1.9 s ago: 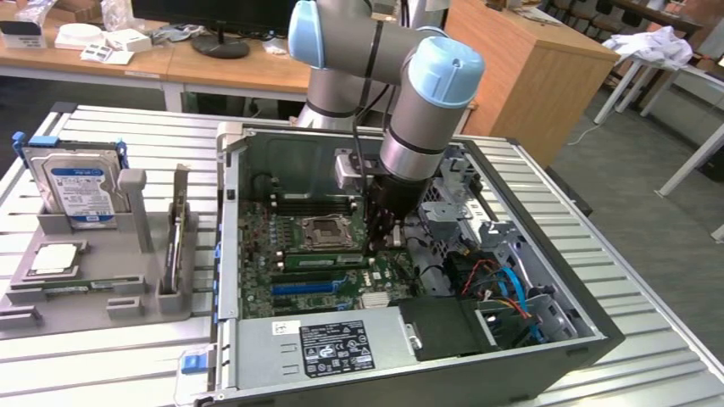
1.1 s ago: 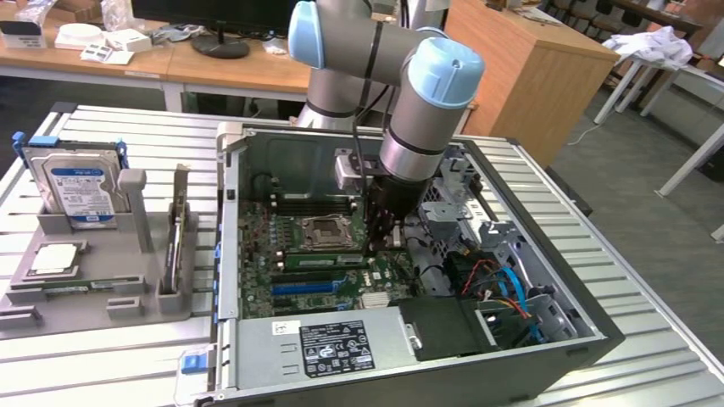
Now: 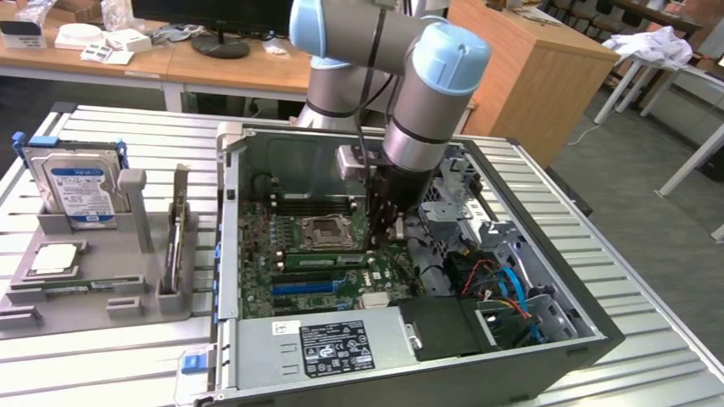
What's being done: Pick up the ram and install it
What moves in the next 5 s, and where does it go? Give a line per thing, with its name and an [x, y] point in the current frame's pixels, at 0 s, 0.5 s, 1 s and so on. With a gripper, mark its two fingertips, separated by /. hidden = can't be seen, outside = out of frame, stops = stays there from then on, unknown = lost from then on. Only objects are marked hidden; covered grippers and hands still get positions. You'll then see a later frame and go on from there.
gripper: [370, 249]/[370, 249] [372, 243]/[372, 243] [372, 242]/[372, 242] [372, 242]/[372, 242] [366, 242]/[366, 242] [360, 242]/[360, 242] [352, 242]/[352, 243] [342, 243]/[342, 243] [333, 243]/[333, 243] [325, 243]/[325, 244] [319, 244]/[319, 244]

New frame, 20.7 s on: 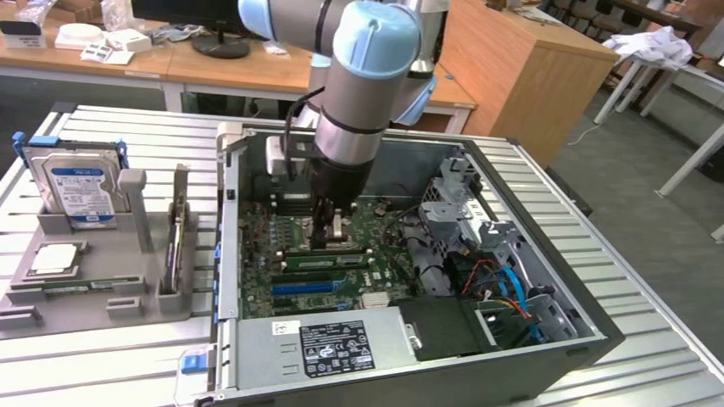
gripper: [316, 247]/[316, 247] [318, 237]/[318, 238] [320, 227]/[320, 228] [322, 218]/[322, 218] [326, 201]/[326, 201] [326, 198]/[326, 199] [327, 198]/[327, 199] [335, 199]/[335, 199] [344, 199]/[344, 199] [353, 199]/[353, 199] [356, 199]/[356, 199]

